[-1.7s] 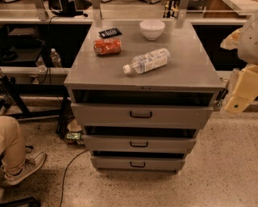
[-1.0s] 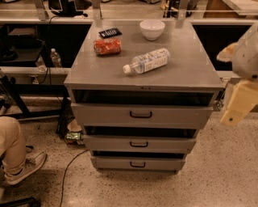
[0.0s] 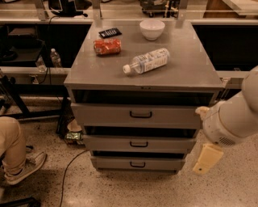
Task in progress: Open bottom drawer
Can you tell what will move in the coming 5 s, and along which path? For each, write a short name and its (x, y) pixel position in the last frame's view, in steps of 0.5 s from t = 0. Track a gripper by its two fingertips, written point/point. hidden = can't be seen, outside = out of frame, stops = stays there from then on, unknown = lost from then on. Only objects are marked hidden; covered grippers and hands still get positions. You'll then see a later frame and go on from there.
robot gripper with yellow fingers: (197, 111)/(197, 172) (193, 120)/(190, 178) (188, 130)/(184, 185) (182, 140)/(178, 192) (175, 150)/(173, 199) (175, 151)/(173, 199) (173, 154)/(173, 198) (170, 158)/(172, 198) (167, 163)/(169, 200) (166, 161)/(168, 196) (165, 158)/(167, 193)

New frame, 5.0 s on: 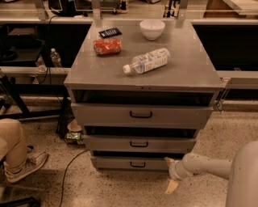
gray drawer with black handle: (138, 160) (138, 160) (138, 160) (138, 160) (138, 161) (137, 163) (137, 165) (137, 167) (137, 168) (137, 169) (137, 171)
robot gripper with yellow fingers: (165, 158)/(167, 193) (166, 157)/(166, 189) (166, 155)/(164, 185) (166, 154)/(162, 182) (165, 157)/(161, 181) (164, 162)/(160, 180) (163, 166)/(161, 178) (162, 169)/(162, 177) (162, 171)/(161, 179) (163, 174)/(161, 183) (163, 177)/(161, 186)

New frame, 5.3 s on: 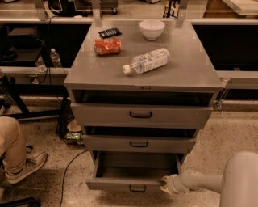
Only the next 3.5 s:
robot gripper with yellow fingers: (162, 179)/(161, 188) (162, 181)/(161, 190) (162, 184)/(161, 193) (162, 186)/(161, 195) (162, 186)/(161, 196) (162, 186)/(161, 201) (162, 186)/(161, 205) (166, 180)/(164, 205)

